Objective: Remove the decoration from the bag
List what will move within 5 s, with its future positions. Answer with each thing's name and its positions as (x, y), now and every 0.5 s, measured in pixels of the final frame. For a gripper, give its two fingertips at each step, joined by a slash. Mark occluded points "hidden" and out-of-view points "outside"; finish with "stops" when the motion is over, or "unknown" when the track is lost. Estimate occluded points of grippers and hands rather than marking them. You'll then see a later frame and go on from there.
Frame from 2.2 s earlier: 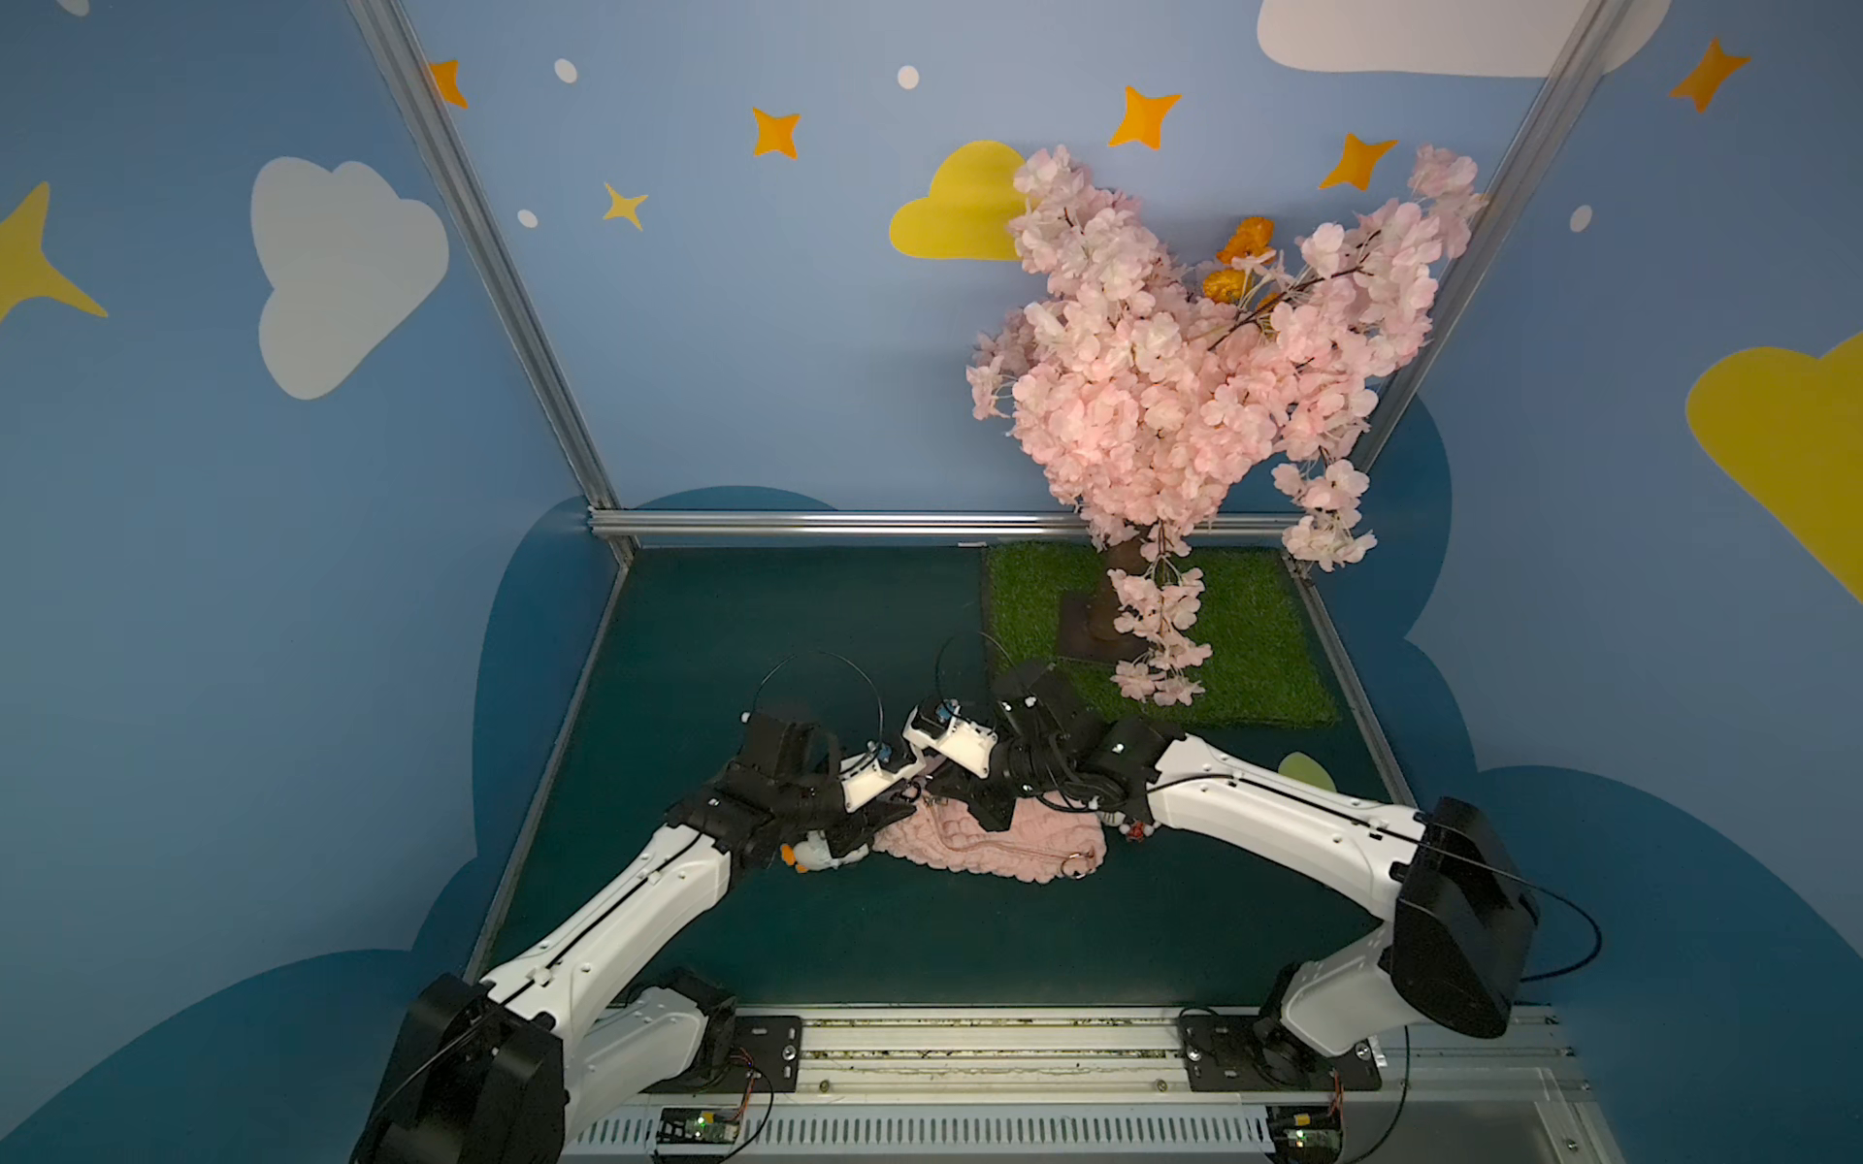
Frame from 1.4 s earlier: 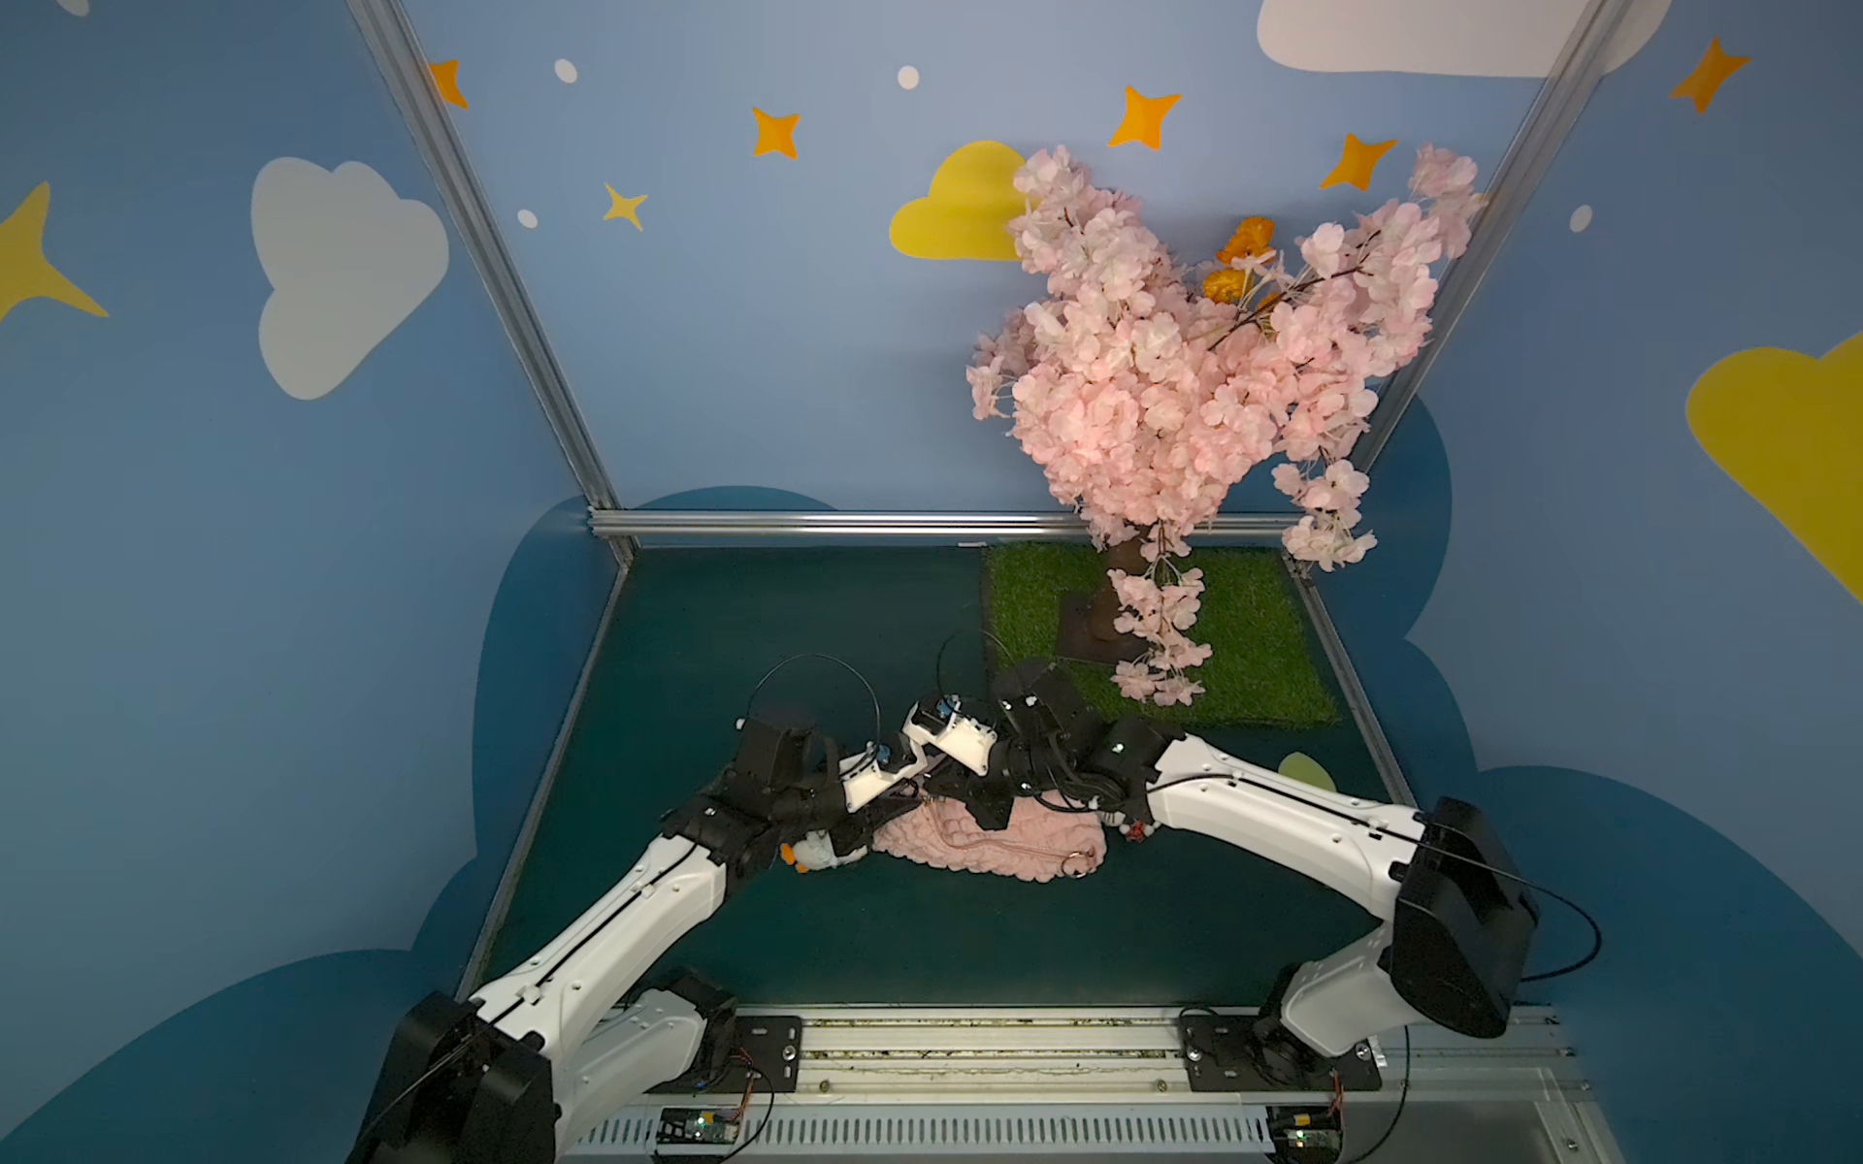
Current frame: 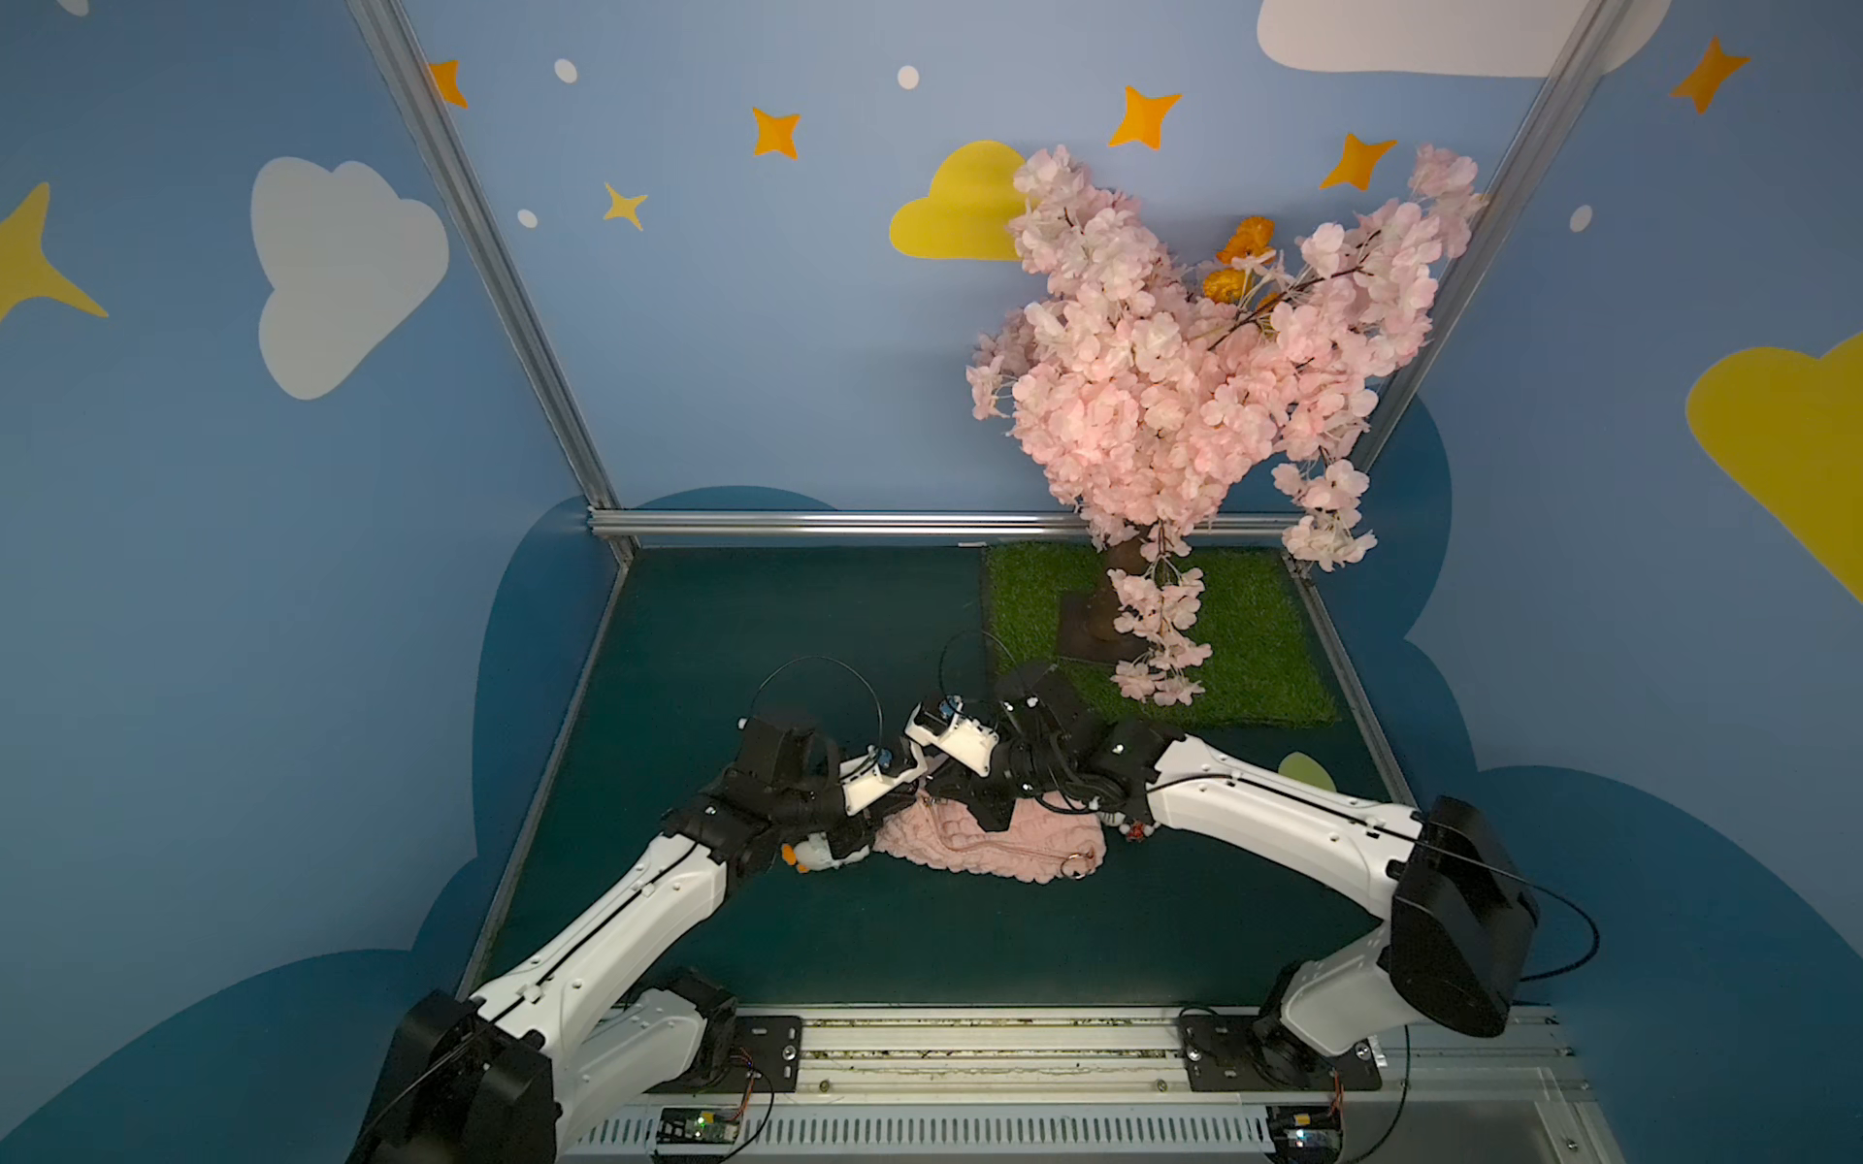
left gripper: (914, 794)/(920, 806) (907, 797)/(913, 808) (902, 797)/(908, 809) (902, 799)/(907, 810) (898, 805)/(901, 818) (891, 812)/(894, 826) (891, 812)/(894, 826) (888, 816)/(891, 831) (885, 821)/(888, 836) stops

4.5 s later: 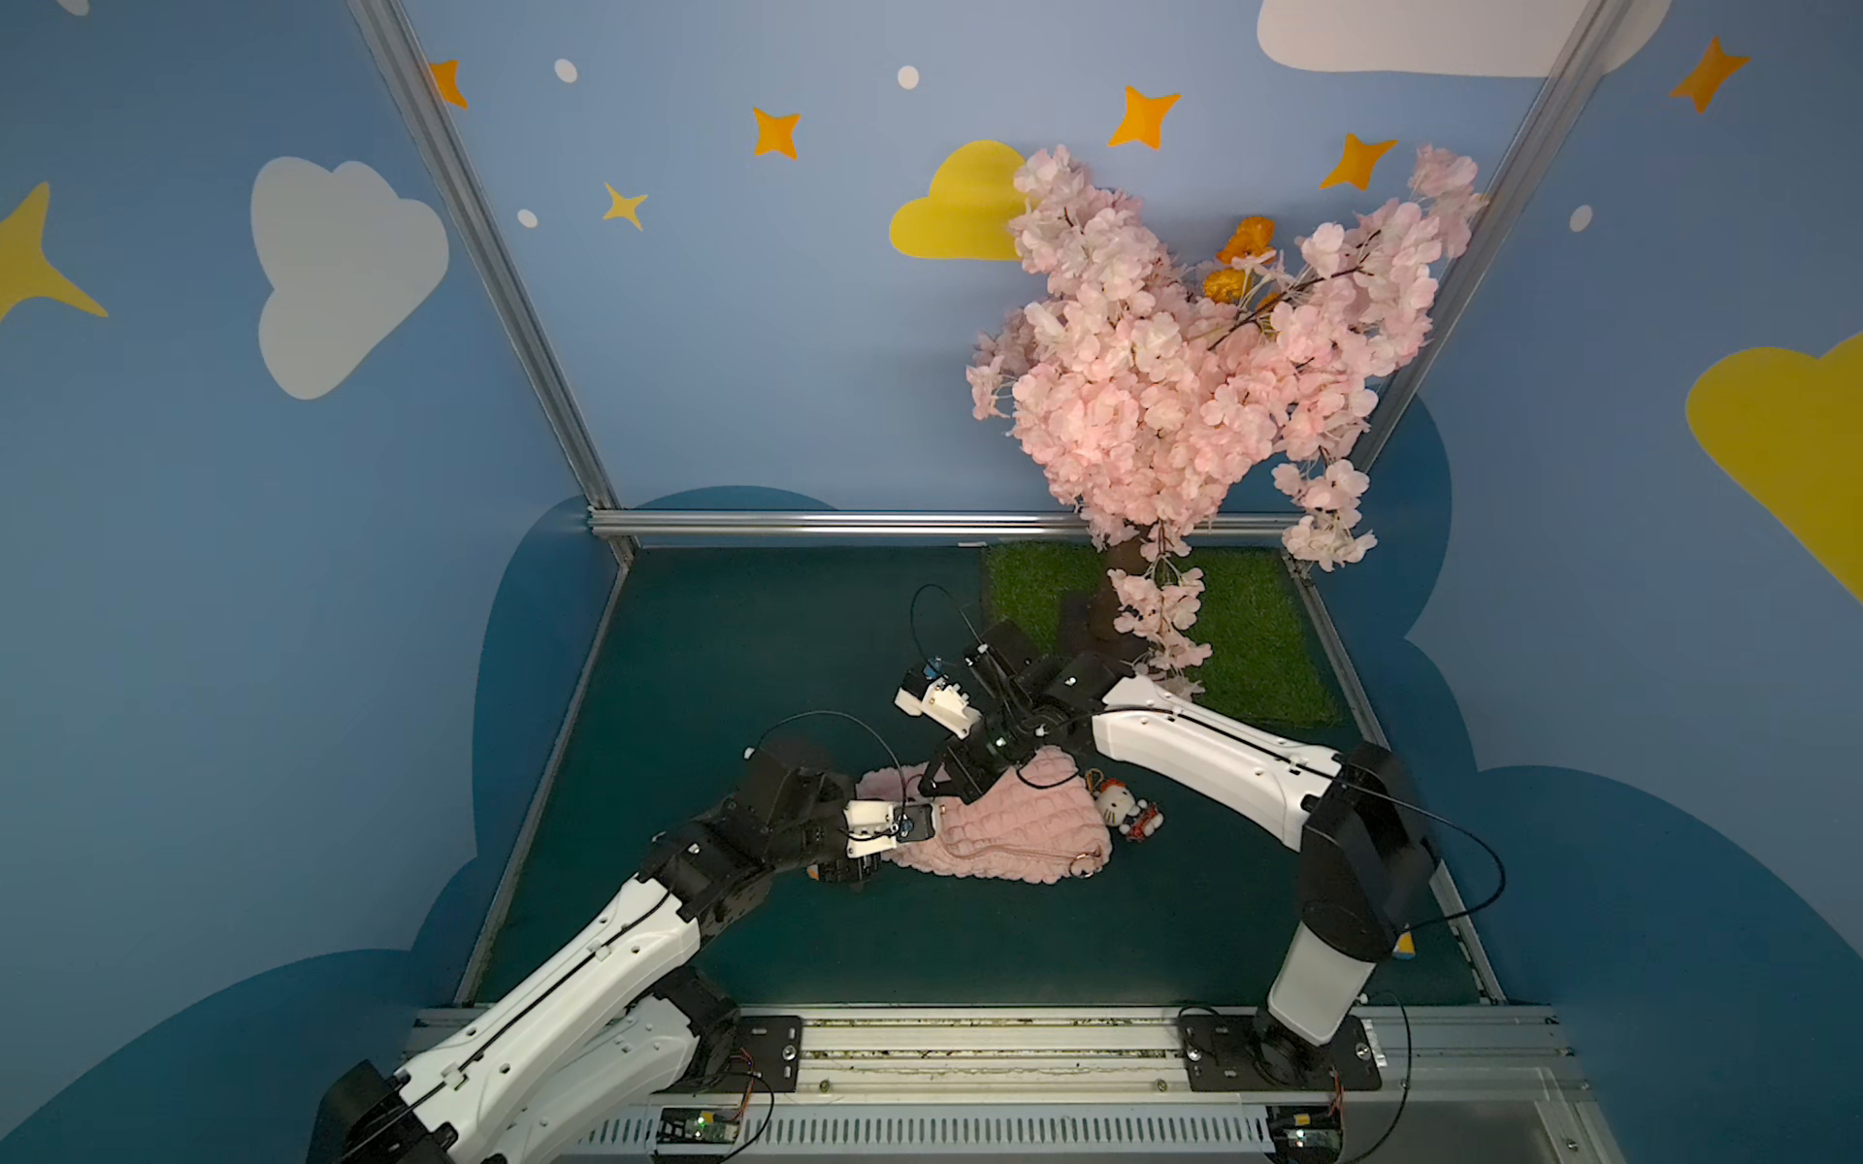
grey penguin plush charm: (827, 850) (833, 856) (838, 858) (870, 879) stops
left gripper: (882, 826)/(885, 841) (888, 832)/(891, 847) (899, 829)/(902, 844) (914, 826)/(917, 841) (916, 825)/(919, 839) (924, 817)/(928, 828) (931, 812)/(937, 824) stops
right gripper: (920, 780)/(926, 792) (929, 780)/(934, 792) (937, 774)/(943, 786) (955, 772)/(961, 783) (959, 773)/(965, 785) (963, 769)/(968, 781) (958, 774)/(964, 786) stops

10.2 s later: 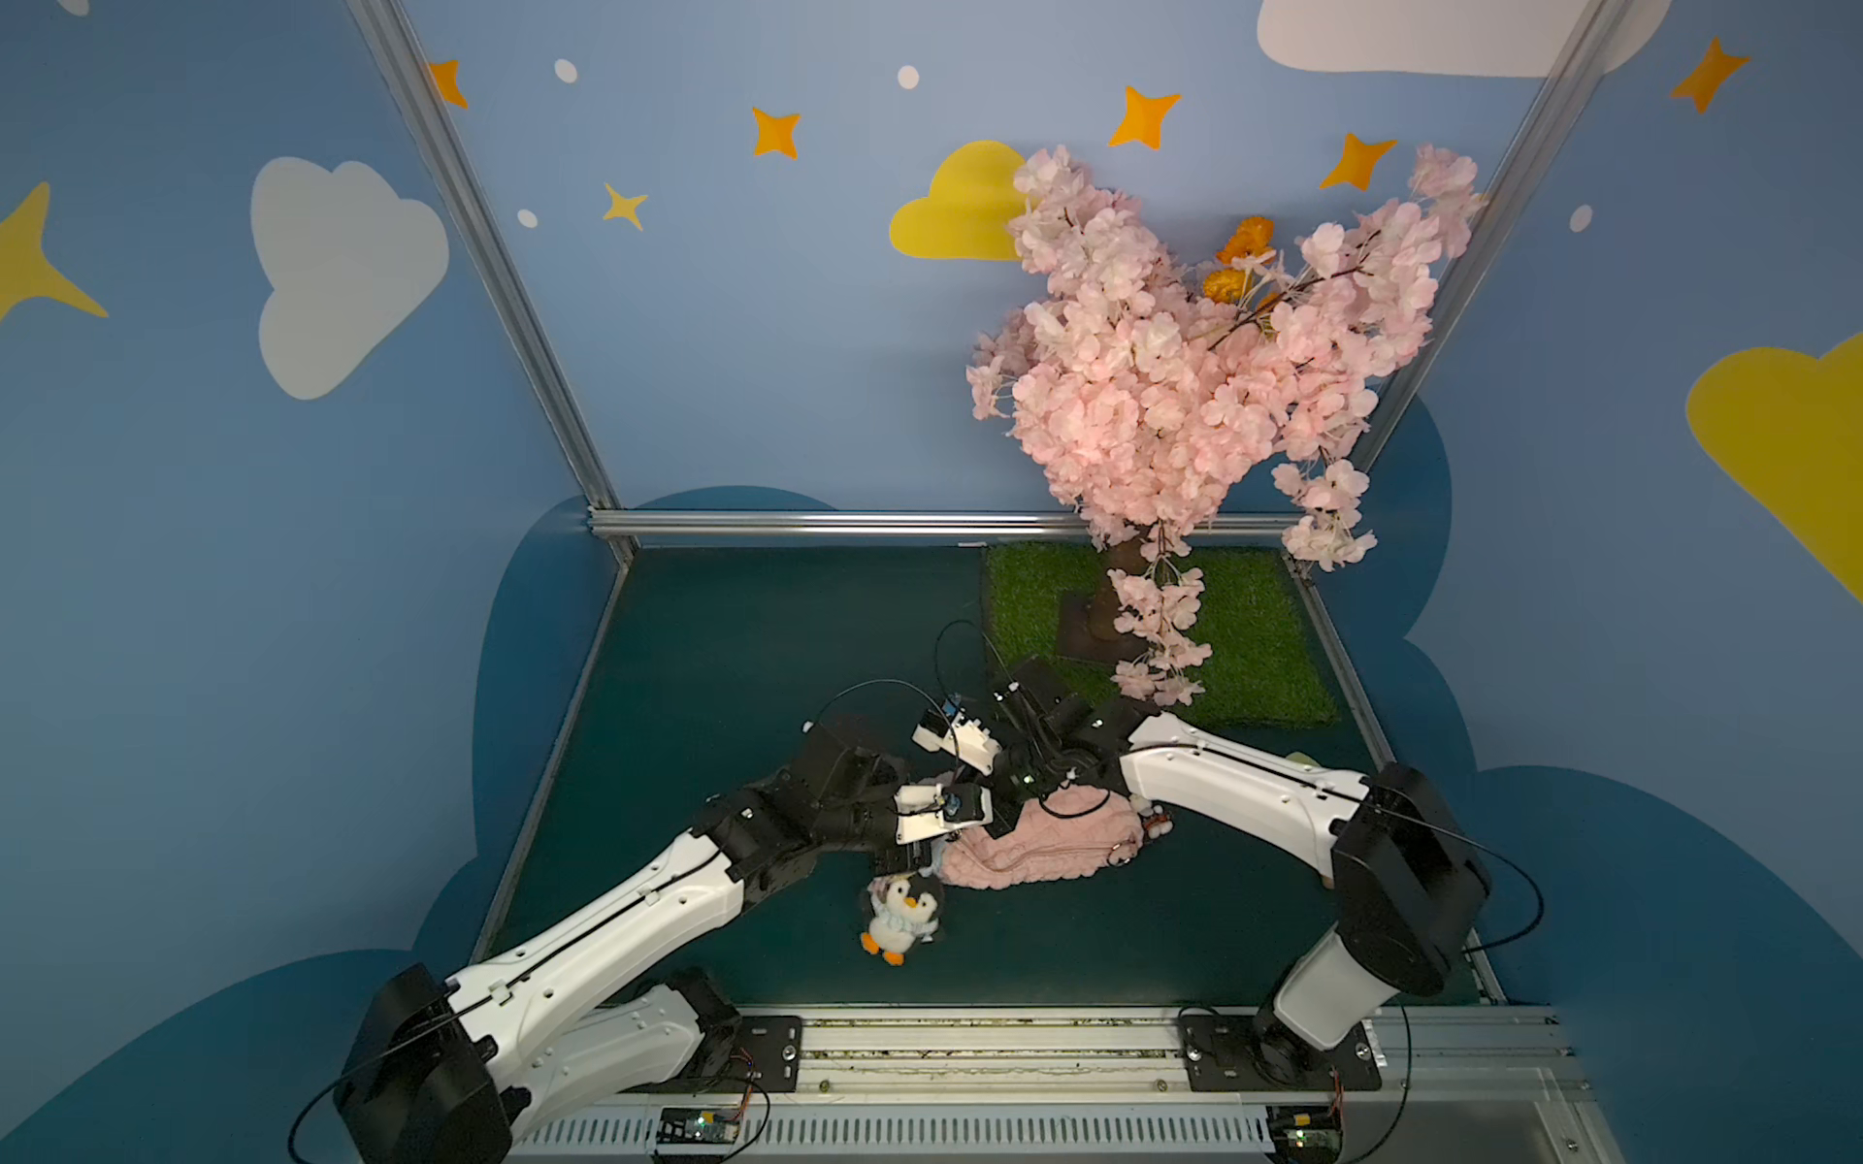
pink knitted bag: (1042, 829) (1033, 821) (1014, 810) stops
grey penguin plush charm: (899, 917) (911, 882) (885, 845) (867, 853) (838, 853) (827, 856) (830, 861) stops
left gripper: (934, 841)/(937, 853) (911, 824)/(914, 832) (870, 771)/(862, 795) (830, 722)/(815, 754) (839, 731)/(826, 768) (844, 757)/(830, 794) (854, 764)/(840, 793) (870, 771)/(856, 794) (876, 786)/(859, 806) (884, 777)/(869, 804) (891, 769)/(880, 802)
right gripper: (958, 809)/(964, 821) (961, 771)/(967, 783) (934, 754)/(940, 765) (923, 783)/(929, 794) (926, 797)/(932, 809) (930, 806)/(936, 818) (933, 806)/(939, 818) (937, 806)/(943, 818) (937, 806)/(943, 818) (935, 808)/(954, 826) (933, 810)/(964, 834)

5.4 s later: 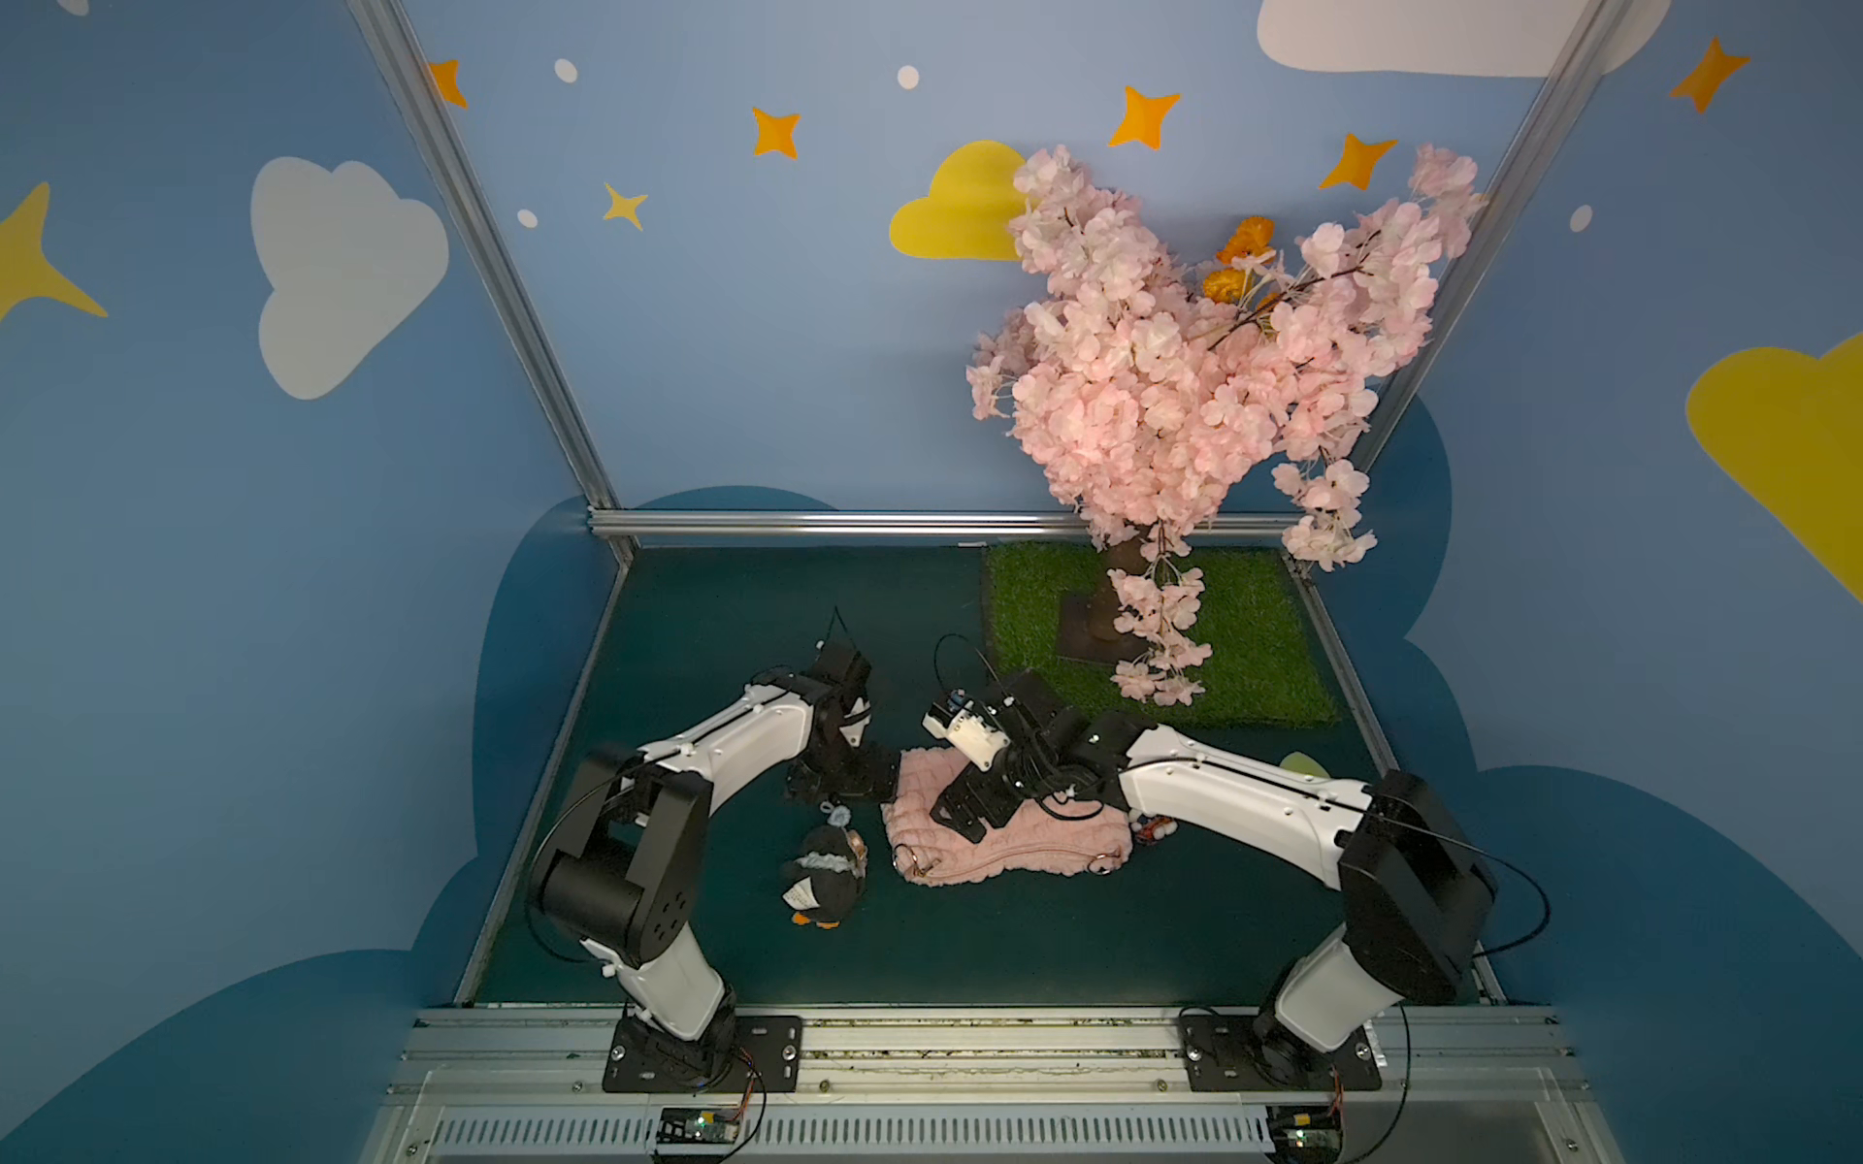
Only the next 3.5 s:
left gripper: (897, 762)/(888, 800) (886, 737)/(888, 773) (877, 723)/(874, 772) (869, 712)/(855, 786) (861, 700)/(849, 786) (841, 706)/(833, 780) (821, 716)/(818, 750) (801, 730)/(795, 768)
right gripper: (931, 812)/(972, 841) (919, 787)/(960, 822) (899, 777)/(931, 815) (877, 776)/(898, 814) (870, 771)/(891, 809) (887, 762)/(909, 800) (985, 737)/(1014, 778) (1118, 774)/(1132, 826)

